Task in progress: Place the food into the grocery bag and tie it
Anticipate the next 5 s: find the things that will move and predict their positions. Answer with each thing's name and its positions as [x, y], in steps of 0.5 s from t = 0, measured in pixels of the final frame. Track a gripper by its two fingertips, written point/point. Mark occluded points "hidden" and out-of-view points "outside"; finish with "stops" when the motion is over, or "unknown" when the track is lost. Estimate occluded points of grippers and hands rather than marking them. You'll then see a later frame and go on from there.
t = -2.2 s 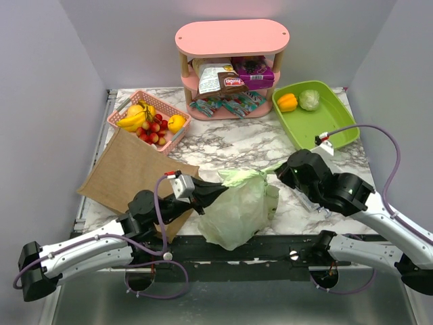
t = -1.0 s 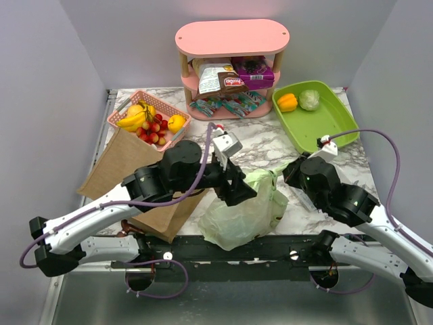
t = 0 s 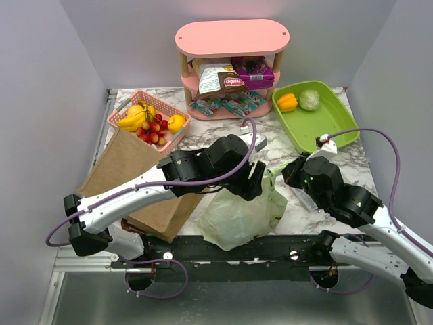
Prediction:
light green plastic bag: [244, 208] [244, 208] [244, 208] [250, 206] [247, 200] [244, 197] [251, 195] [257, 185] stops
robot's left gripper: [246, 182]/[261, 191] [249, 184]/[258, 190] [251, 184]/[251, 185] [245, 192]/[246, 193] [226, 187]/[227, 188] [207, 182]/[208, 182] [217, 169]/[230, 176] [226, 171]/[240, 182] [195, 165]/[215, 172] [154, 168]/[179, 170] [145, 178]/[169, 178]
robot's right gripper: [283, 166]/[283, 166] [282, 165]/[282, 165] [282, 165]/[282, 165] [289, 161]/[289, 161] [285, 159]/[285, 159] [306, 168]/[306, 168] [298, 156]/[298, 156] [278, 127]/[278, 127] [272, 123]/[297, 124] [217, 126]/[237, 121] [188, 161]/[205, 159]

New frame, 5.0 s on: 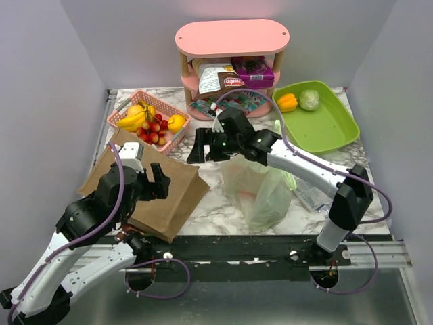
brown grocery bag with white handles: [144, 183] [144, 183] [141, 186] [159, 184] [176, 183] [192, 178] [208, 174] [225, 169] [220, 181] [215, 194] [212, 194]
robot's left gripper: [145, 177]/[169, 178] [145, 179]/[170, 180] [145, 179]/[170, 180] [145, 180]/[169, 181] [144, 179]/[168, 180] [152, 174]/[173, 174] [169, 183]/[184, 184] [173, 186]/[187, 187] [167, 180]/[183, 181] [162, 175]/[179, 175] [159, 175]/[177, 175]
robot's right gripper: [188, 161]/[205, 159] [182, 169]/[198, 168] [178, 175]/[188, 173] [182, 175]/[182, 175] [196, 144]/[196, 143] [224, 141]/[225, 140] [233, 100]/[234, 100] [213, 124]/[214, 124] [195, 177]/[204, 167] [201, 162]/[218, 152] [216, 174]/[235, 168]

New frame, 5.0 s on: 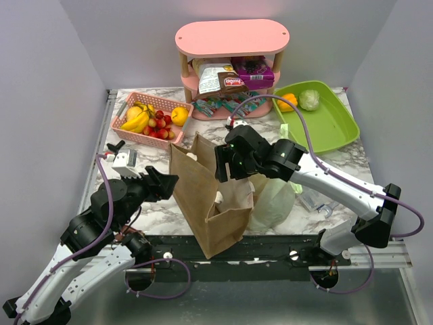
robot's left gripper: [159, 175]/[177, 175] [159, 175]/[176, 175] [164, 171]/[182, 172] [165, 171]/[182, 172] [163, 171]/[180, 172] [161, 172]/[179, 173] [167, 171]/[183, 173] [175, 174]/[192, 176] [184, 187]/[189, 188] [177, 194]/[177, 194] [176, 196]/[176, 196]
robot's right gripper: [217, 175]/[236, 170] [216, 173]/[235, 169] [217, 189]/[234, 185] [205, 206]/[221, 202] [203, 214]/[206, 213] [200, 183]/[200, 183] [199, 181]/[209, 178] [202, 176]/[215, 171] [213, 159]/[231, 153] [224, 121]/[250, 125] [223, 96]/[242, 110]

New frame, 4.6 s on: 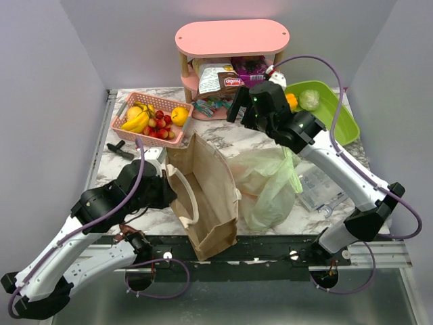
brown grocery bag with white handles: [204, 195] [203, 195] [202, 195] [202, 195] [202, 195] [200, 195] [197, 195] [195, 195] [193, 196] stops
brown and white chip bag: [219, 77] [219, 77] [219, 77] [215, 77] [214, 78] [216, 82] [219, 91] [216, 101] [205, 114] [198, 151] [196, 178]
robot's left gripper: [177, 195]/[177, 195] [175, 197]/[176, 197] [174, 198]/[174, 198] [173, 199]/[174, 199] [173, 199]/[173, 199] [173, 198]/[173, 198] [171, 197]/[172, 197] [168, 195]/[169, 195] stops
robot's right gripper: [228, 112]/[253, 119] [222, 97]/[240, 111] [225, 84]/[238, 102] [222, 83]/[230, 96] [222, 85]/[223, 85] [223, 91]/[223, 92] [231, 91]/[231, 91] [228, 92]/[228, 92] [220, 105]/[220, 105] [214, 143]/[213, 143] [213, 166]/[213, 166]

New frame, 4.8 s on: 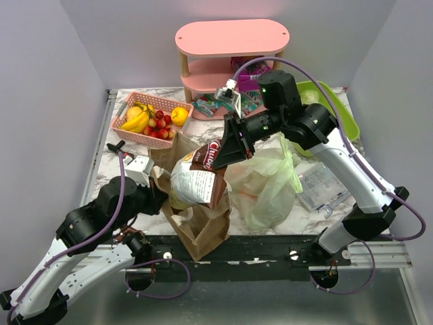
brown grocery bag with white handles: [191, 196] [191, 196] [190, 196] [190, 196] [190, 196] [190, 196] [201, 177] [200, 176] [190, 183] stops
brown and white chip bag: [198, 177] [192, 181] [185, 180] [189, 175] [191, 169] [191, 169] [202, 156] [206, 172] [199, 173] [197, 172] [194, 171]
robot's left gripper: [167, 194]/[167, 194] [166, 195]/[166, 195] [165, 195]/[166, 195] [165, 195]/[165, 195] [165, 194]/[166, 194] [165, 194]/[165, 194] [158, 176]/[159, 176] [149, 170]/[149, 170] [152, 178]/[153, 178] stops
robot's right gripper: [212, 165]/[212, 165] [206, 172]/[206, 172] [192, 172]/[193, 170] [187, 144]/[205, 133] [214, 164]/[235, 156] [218, 173]/[218, 173] [244, 163]/[244, 163] [249, 167]/[259, 166] [225, 162]/[247, 156] [210, 158]/[234, 158] [204, 159]/[227, 159]

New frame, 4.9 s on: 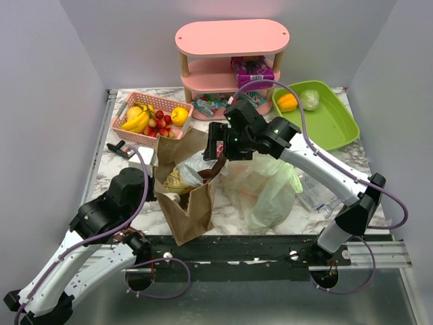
brown and white chip bag: [195, 171] [193, 169] [192, 168] [193, 167] [190, 163] [190, 167] [191, 174] [192, 173] stops
robot's right gripper: [206, 157]/[229, 158] [201, 159]/[224, 159] [195, 155]/[217, 154] [206, 157]/[206, 157] [203, 154]/[203, 154] [211, 147]/[211, 147] [206, 165]/[206, 165] [187, 167]/[206, 147] [203, 110]/[232, 104] [258, 81]/[278, 92] [268, 77]/[283, 92]

